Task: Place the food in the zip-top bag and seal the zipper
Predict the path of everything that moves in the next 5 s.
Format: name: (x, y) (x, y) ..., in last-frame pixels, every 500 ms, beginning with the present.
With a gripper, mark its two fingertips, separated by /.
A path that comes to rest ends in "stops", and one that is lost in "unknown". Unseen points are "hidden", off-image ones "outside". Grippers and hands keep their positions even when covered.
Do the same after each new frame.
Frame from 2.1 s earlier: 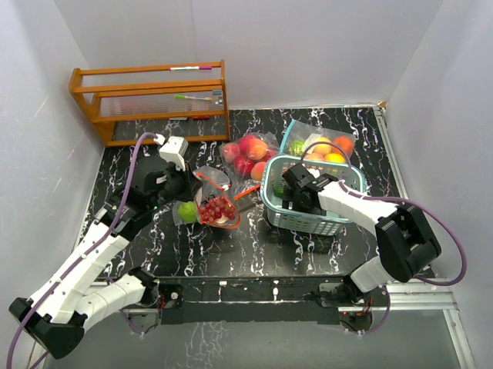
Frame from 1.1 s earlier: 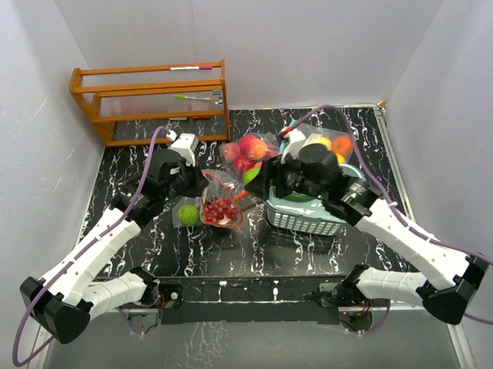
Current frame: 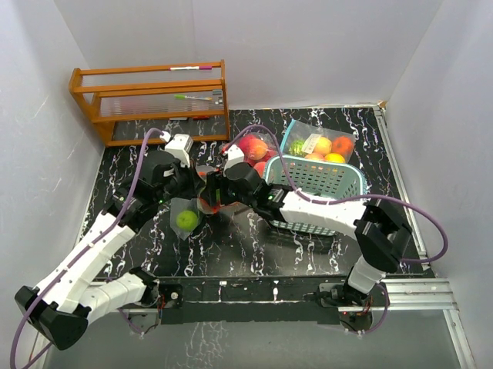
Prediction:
clear zip-top bag with orange zipper: (199, 202) (201, 203) (201, 201) (200, 196) (202, 195) (204, 197) (207, 199) (207, 197) (206, 195) stops
bumpy green fruit: (213, 193) (214, 199) (220, 206) (226, 208) (229, 206) (222, 204) (215, 203) stops
round green fruit: (186, 221) (186, 219) (186, 216) (184, 211) (188, 210) (189, 213) (192, 215) (192, 214) (191, 211) (192, 210) (208, 217)
bunch of red grapes: hidden hidden hidden (213, 199) (214, 200) (213, 199) hidden (223, 198) (225, 197) (224, 195) (213, 191)
robot's left gripper: (205, 182)/(205, 182) (203, 181)/(203, 181) (202, 179)/(202, 179) (202, 174)/(202, 174) (204, 174)/(204, 174) (205, 177)/(206, 177) (207, 178)/(207, 178) (204, 174)/(205, 174) (202, 170)/(203, 170) (202, 171)/(202, 171) (197, 173)/(197, 173)
robot's right gripper: (204, 193)/(221, 187) (196, 194)/(220, 185) (210, 184)/(235, 175) (222, 213)/(246, 204) (222, 221)/(246, 214) (210, 206)/(231, 199) (205, 201)/(226, 192) (220, 196)/(241, 189) (234, 204)/(254, 201) (237, 203)/(242, 203) (227, 184)/(229, 183)

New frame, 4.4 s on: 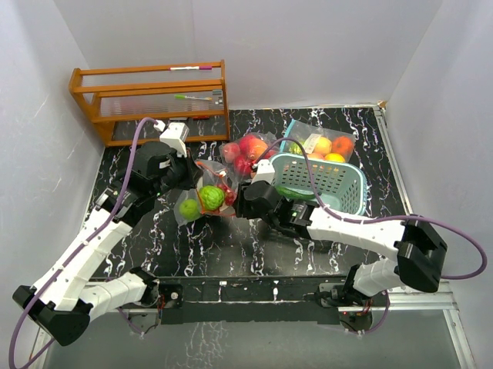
clear zip-top bag with orange zipper: (206, 193) (209, 193) (212, 194) (217, 197) (221, 202) (220, 203) (219, 204) stops
bumpy green fruit: (211, 198) (212, 201) (215, 204) (227, 205) (238, 206) (236, 209) (234, 212) (232, 211) (228, 214) stops
round green fruit: (190, 209) (205, 216) (219, 222) (224, 222) (228, 221) (226, 226) (224, 231) (221, 232) (215, 234) stops
bunch of red grapes: (226, 195) (214, 192) (205, 189) (211, 196) (217, 203) (216, 202) (215, 201) (210, 201) (206, 202) stops
brown and tan round food piece: hidden hidden (212, 184) (217, 187) (222, 191) (221, 191) (220, 191) (216, 191) (211, 192) stops
robot's left gripper: (202, 171)/(202, 171) (198, 172)/(199, 172) (193, 190)/(193, 190) (198, 175)/(199, 175) (200, 203)/(201, 203) (190, 175)/(190, 175) (194, 196)/(194, 196) (195, 188)/(195, 188) stops
robot's right gripper: (235, 203)/(245, 202) (232, 192)/(234, 192) (231, 189)/(233, 188) (235, 185)/(237, 185) (239, 203)/(241, 202) (236, 178)/(238, 177) (232, 199)/(255, 191) (241, 185)/(271, 177) (292, 177)/(321, 180) (289, 195)/(316, 197) (287, 198)/(309, 192)

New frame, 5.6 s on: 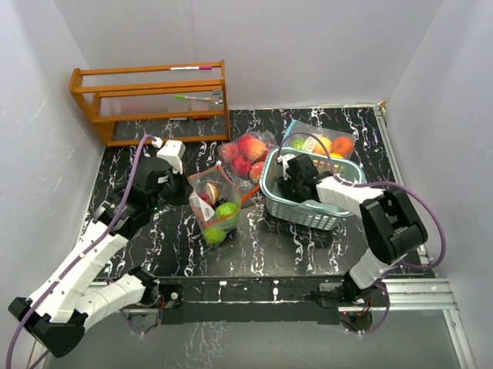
long dark green cucumber: (291, 189) (296, 173) (266, 179) (237, 185) (219, 194) (223, 210) (217, 205) stops
robot's left gripper: (192, 187)/(192, 187) (193, 187)/(194, 187) (196, 186)/(197, 186) (199, 184)/(199, 184) (200, 184)/(200, 184) (200, 184)/(201, 184) (201, 185)/(201, 185) (201, 187)/(201, 187) (201, 187)/(202, 187) (201, 187)/(201, 187) (204, 189)/(205, 189)
robot's right gripper: (286, 202)/(292, 200) (292, 179)/(298, 177) (268, 175)/(272, 171) (225, 198)/(229, 195) (215, 196)/(220, 195) (220, 213)/(225, 212) (211, 205)/(217, 205) (210, 188)/(231, 190) (223, 178)/(245, 177) (241, 202)/(261, 201) (233, 192)/(236, 191)

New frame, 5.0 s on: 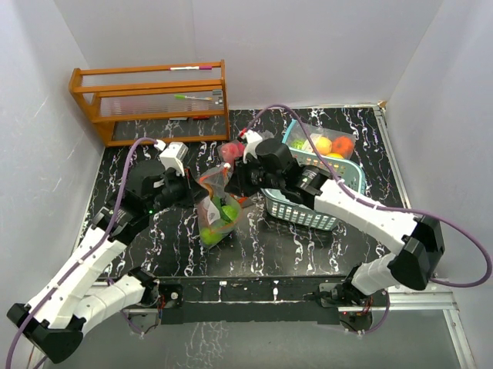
clear zip-top bag with orange zipper: (219, 205) (221, 215) (221, 221) (221, 221) (221, 222) (221, 223) (218, 216) (218, 208) (221, 204) (220, 207) (219, 210)
bumpy green fruit: (228, 214) (233, 221) (236, 228) (236, 228) (236, 228) (236, 228) (233, 221) (231, 214) stops
long dark green cucumber: (219, 206) (223, 211) (225, 214) (225, 214) (225, 214) (225, 215) (221, 207) (221, 199) stops
round green fruit: (210, 235) (212, 243) (215, 251) (215, 251) (215, 251) (215, 251) (218, 245) (220, 239) stops
bunch of red grapes: (206, 208) (206, 219) (206, 228) (206, 228) (206, 228) (206, 228) (207, 221) stops
brown and tan round food piece: (206, 192) hidden hidden hidden hidden hidden hidden (199, 205) stops
robot's left gripper: (208, 191)/(208, 191) (213, 198)/(213, 198) (200, 197)/(222, 200) (192, 178)/(216, 187) (173, 181)/(200, 191) (167, 182)/(195, 192) (166, 184)/(194, 194) (159, 170)/(189, 183) (165, 165)/(194, 180) (174, 168)/(201, 184) (172, 171)/(199, 187)
robot's right gripper: (225, 188)/(227, 187) (216, 180)/(221, 177) (227, 176)/(250, 162) (229, 176)/(255, 173) (214, 171)/(236, 170) (214, 180)/(229, 178) (219, 179)/(223, 178) (218, 153)/(220, 149) (224, 158)/(246, 152) (212, 163)/(236, 161) (212, 182)/(231, 178)

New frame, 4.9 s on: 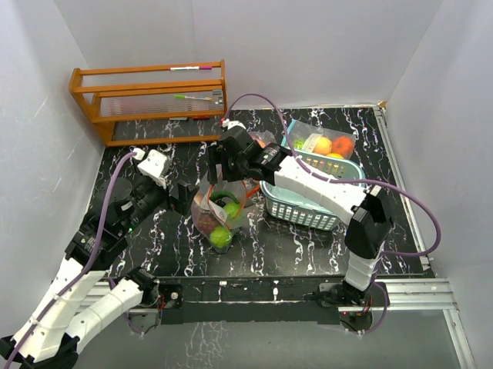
clear zip-top bag with orange zipper: (220, 211) (219, 210) (232, 193) (238, 196) (235, 211) (238, 213) (242, 208) (235, 218) (228, 229) stops
bumpy green fruit: (232, 211) (230, 212) (245, 196) (251, 201) (247, 217) (250, 216) (257, 206) (246, 212) (233, 219) stops
long dark green cucumber: (223, 197) (224, 200) hidden hidden (226, 208) (228, 209) (236, 202) (226, 212) (214, 223) stops
round green fruit: (220, 237) (220, 238) hidden hidden (250, 238) (255, 236) (260, 223) (253, 231) (245, 240) stops
bunch of red grapes: (207, 220) (206, 220) (223, 204) (232, 213) (230, 233) (234, 233) (239, 223) (234, 234) (228, 246) stops
brown and tan round food piece: (200, 203) (200, 205) (213, 187) (215, 199) (209, 223) (213, 224) (218, 215) (213, 230) (207, 247) stops
robot's left gripper: (171, 169)/(199, 185) (172, 172)/(199, 187) (170, 171)/(196, 187) (186, 168)/(210, 189) (194, 167)/(216, 191) (211, 167)/(227, 189) (225, 179)/(226, 180) (223, 187)/(223, 187) (221, 206)/(222, 206) stops
robot's right gripper: (209, 178)/(234, 174) (224, 180)/(227, 179) (238, 157)/(240, 155) (234, 172)/(235, 170) (235, 181)/(235, 179) (234, 185)/(235, 183) (234, 188)/(235, 186) (237, 192)/(240, 182) (237, 193)/(244, 171) (225, 194)/(229, 167) (221, 203)/(218, 188)

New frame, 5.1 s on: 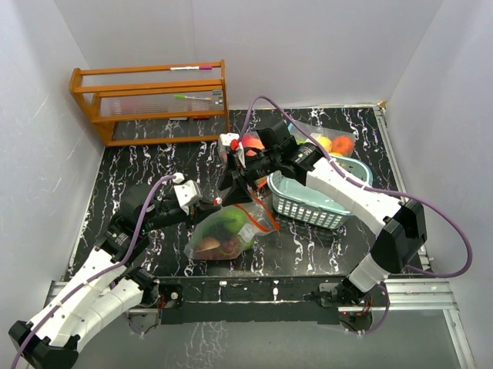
clear zip-top bag with orange zipper: (228, 229) (228, 229) (228, 228) (225, 227) (222, 227) (219, 225) (215, 220) (214, 216) (213, 214) (206, 210) (201, 205)
bumpy green fruit: (233, 220) (233, 220) (233, 219) (232, 220) (231, 221) (228, 220) (225, 217) (224, 214) (221, 214) (217, 212) (211, 204)
long dark green cucumber: (214, 225) (214, 225) (214, 224) (213, 222) (212, 219) (211, 216) (208, 212) (206, 209) (203, 208) (197, 208) (193, 204)
round green fruit: (244, 240) (244, 240) (244, 240) (241, 240) (238, 240) (235, 239) (232, 236) (231, 233) (228, 233) (221, 230) (213, 221)
bunch of red grapes: (228, 246) (228, 246) (228, 245) (225, 244) (221, 243) (217, 241) (214, 236) (212, 233) (209, 231) (203, 228) (197, 224)
brown and tan round food piece: (208, 247) (208, 247) (208, 246) (204, 242) (201, 239) (197, 234) (193, 229) (192, 226) (188, 224) (182, 222) (176, 220)
robot's left gripper: (221, 206)/(221, 207) (221, 206)/(221, 206) (220, 205)/(220, 206) (217, 204)/(217, 204) (212, 198)/(212, 198) (208, 192)/(208, 193) (206, 189)/(206, 189) (193, 183)/(193, 183) (184, 179)/(184, 179) stops
robot's right gripper: (221, 204)/(218, 189) (218, 204)/(215, 192) (215, 203)/(212, 195) (214, 200)/(213, 196) (218, 200)/(218, 196) (222, 202)/(222, 198) (224, 197)/(225, 194) (231, 202)/(232, 199) (244, 211)/(245, 208) (254, 219)/(256, 216) (252, 221)/(268, 201)

